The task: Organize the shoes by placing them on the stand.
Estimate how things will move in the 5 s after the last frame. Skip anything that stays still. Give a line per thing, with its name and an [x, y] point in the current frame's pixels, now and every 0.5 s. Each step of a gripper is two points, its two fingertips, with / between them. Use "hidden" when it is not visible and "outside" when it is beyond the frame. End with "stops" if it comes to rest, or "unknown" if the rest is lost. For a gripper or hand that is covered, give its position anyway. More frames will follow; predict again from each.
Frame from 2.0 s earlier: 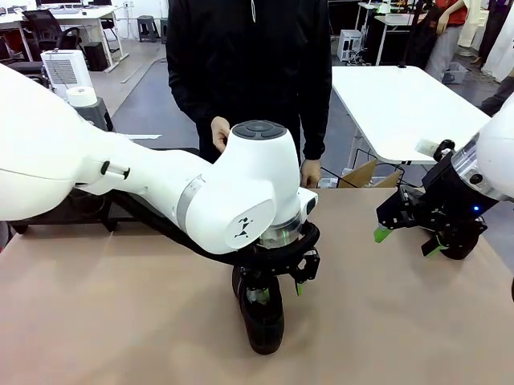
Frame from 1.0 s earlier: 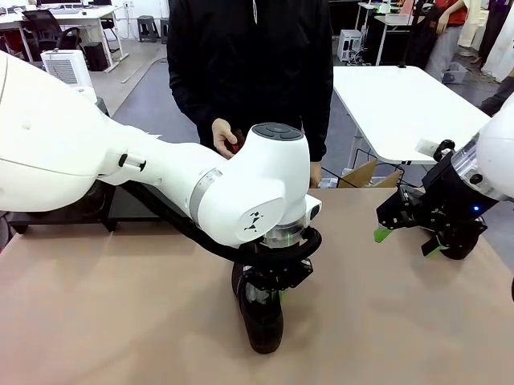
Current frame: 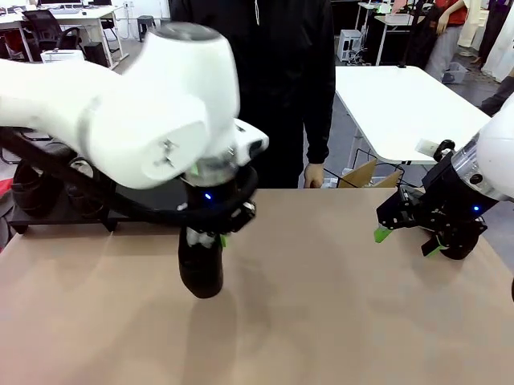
black leather shoe: [202, 238] [193, 237] [128, 176] [124, 164] [135, 170] [134, 172] [134, 174] stops
robot's left gripper: [222, 240]/[220, 240] [208, 234]/[206, 234] [116, 162]/[115, 161] [149, 168]/[148, 168] [142, 168]/[140, 168] [145, 173]/[144, 173] [145, 171]/[143, 171] [152, 172]/[136, 169] [147, 159]/[130, 156] [150, 168]/[134, 165] [205, 184]/[188, 180]

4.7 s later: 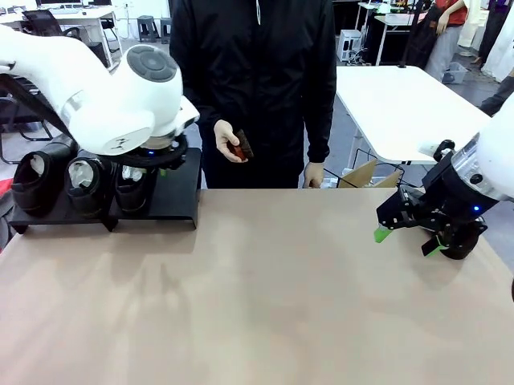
robot's left gripper: [161, 170]/[145, 167] [215, 217]/[198, 212] [213, 234]/[195, 232] [218, 242]/[201, 238] stops
robot's right gripper: [423, 253]/[379, 237] [423, 253]/[379, 237] [480, 219]/[436, 215] [486, 198]/[446, 197] [474, 199]/[438, 205] [453, 211]/[421, 216] [450, 206]/[418, 210] [446, 215]/[414, 218] [439, 221]/[417, 224] [432, 223]/[426, 224] [433, 221]/[431, 221]

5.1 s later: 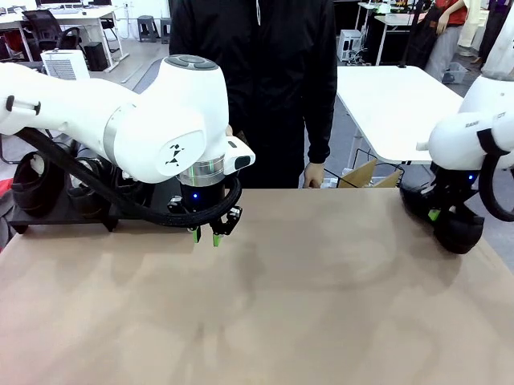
black leather shoe: [443, 217] [447, 197] [445, 202] [385, 237] [334, 271] [329, 272] stops
robot's left gripper: [217, 241]/[200, 237] [218, 241]/[200, 237] [217, 241]/[200, 237] [218, 241]/[200, 237] [218, 241]/[200, 237] [217, 241]/[200, 237] [217, 241]/[200, 237] [217, 241]/[200, 237] [217, 241]/[200, 237] [223, 241]/[205, 237] [293, 245]/[261, 243]
robot's right gripper: [436, 217]/[434, 217] [431, 197]/[429, 197] [436, 198]/[434, 198] [368, 226]/[366, 226] [322, 272]/[320, 272] [324, 272]/[313, 271] [337, 264]/[305, 260] [352, 257]/[309, 251] [350, 260]/[308, 254] [402, 244]/[354, 242] outside/[499, 191]

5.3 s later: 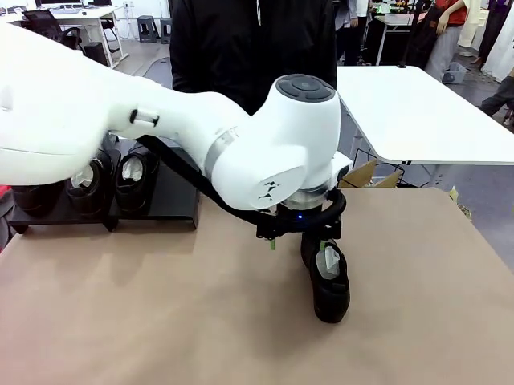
black leather shoe: [326, 272] [326, 272] [325, 272] [322, 271] [319, 271] [321, 272] [308, 261] [252, 221] [244, 225] [211, 195] [178, 166]
robot's left gripper: [320, 246]/[277, 244] [328, 252]/[286, 251] [325, 263]/[283, 263] [314, 273]/[282, 274] [309, 280]/[297, 280] [308, 280]/[306, 280] [302, 271]/[301, 271] [222, 219]/[221, 219] [224, 225]/[222, 224] [180, 180]/[178, 180] [162, 174]/[161, 174]

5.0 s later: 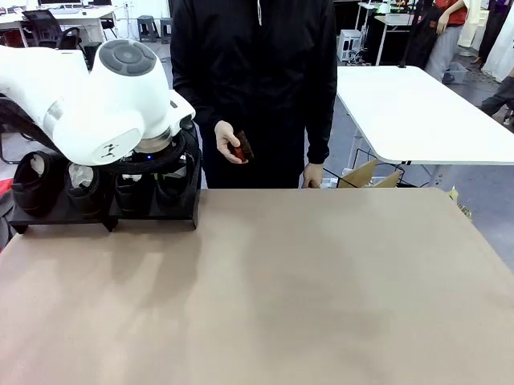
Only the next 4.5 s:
robot's left gripper: [162, 174]/[161, 174] [168, 176]/[167, 176] [166, 175]/[165, 175] [170, 174]/[161, 173] [176, 165]/[148, 163] [184, 167]/[143, 168] stops

